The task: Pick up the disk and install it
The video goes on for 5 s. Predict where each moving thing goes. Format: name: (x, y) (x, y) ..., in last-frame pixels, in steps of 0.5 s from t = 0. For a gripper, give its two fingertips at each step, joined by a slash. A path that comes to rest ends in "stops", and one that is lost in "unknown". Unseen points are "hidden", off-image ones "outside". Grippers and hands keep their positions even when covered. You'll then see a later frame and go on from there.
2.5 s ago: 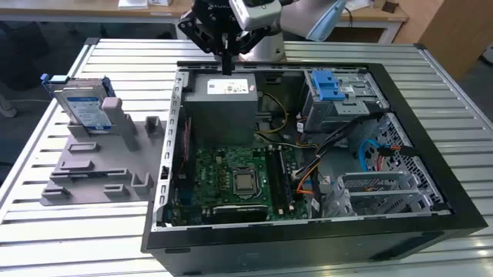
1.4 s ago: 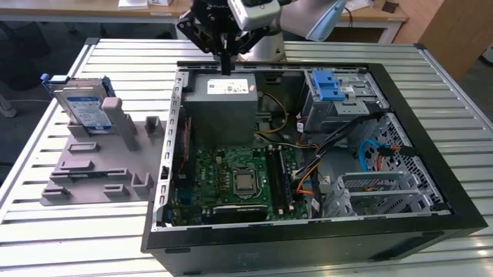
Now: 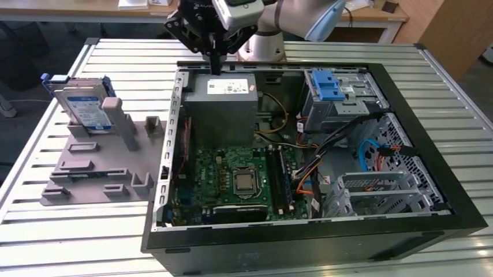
gripper: (218, 74)/(218, 74) (216, 74)/(215, 74) (213, 74)/(213, 74) (211, 74)/(210, 74) (209, 75)/(208, 75) (206, 75)/(206, 75) (204, 75)/(204, 75) (202, 75)/(202, 75) (200, 75)/(200, 75) (198, 75)/(198, 75) (196, 75)/(196, 75)

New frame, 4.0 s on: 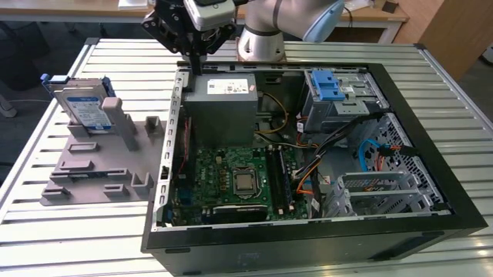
gripper: (200, 75)/(200, 75) (198, 75)/(198, 75) (196, 75)/(196, 75) (194, 75)/(194, 75) (192, 75)/(191, 75) (190, 75)/(189, 75) (188, 75)/(187, 75) (186, 75)/(185, 75) (183, 75)/(183, 75) (181, 75)/(181, 75) (179, 75)/(179, 75)

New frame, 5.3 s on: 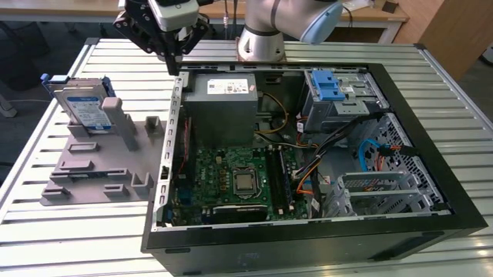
gripper: (178, 75)/(177, 75) (176, 75)/(175, 75) (173, 75)/(173, 75) (171, 75)/(171, 75) (169, 75)/(168, 75) (167, 75)/(166, 75) (165, 75)/(164, 75) (163, 76)/(163, 76) (161, 76)/(161, 76) (159, 76)/(158, 76) (157, 76)/(156, 76)

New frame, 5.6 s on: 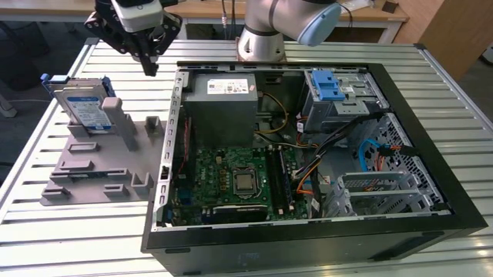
gripper: (155, 76)/(154, 76) (153, 76)/(153, 76) (151, 76)/(151, 76) (147, 76)/(147, 76) (140, 73)/(140, 73) (134, 72)/(133, 72) (129, 72)/(128, 72) (124, 71)/(124, 71) (120, 71)/(120, 71) (116, 70)/(116, 70) (115, 70)/(115, 70)

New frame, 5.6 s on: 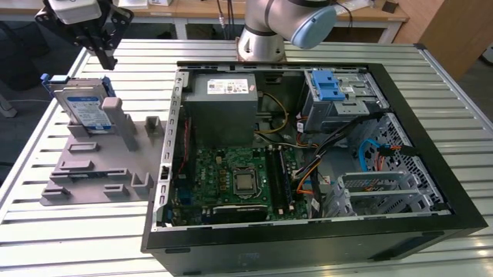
gripper: (114, 70)/(113, 70) (111, 70)/(111, 70) (108, 70)/(107, 70) (102, 69)/(102, 69) (96, 68)/(95, 68) (89, 67)/(89, 67) (84, 67)/(84, 67) (80, 67)/(80, 67) (76, 68)/(76, 68) (72, 68)/(72, 68) (68, 68)/(68, 68)

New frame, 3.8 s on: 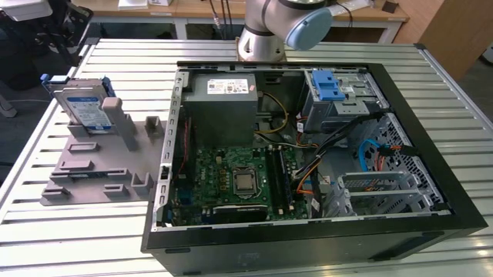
gripper: (78, 67)/(78, 67) (74, 68)/(73, 68) (70, 68)/(70, 68) (65, 67)/(65, 67) (61, 67)/(60, 67) (57, 67)/(57, 67) (55, 68)/(55, 68) stops

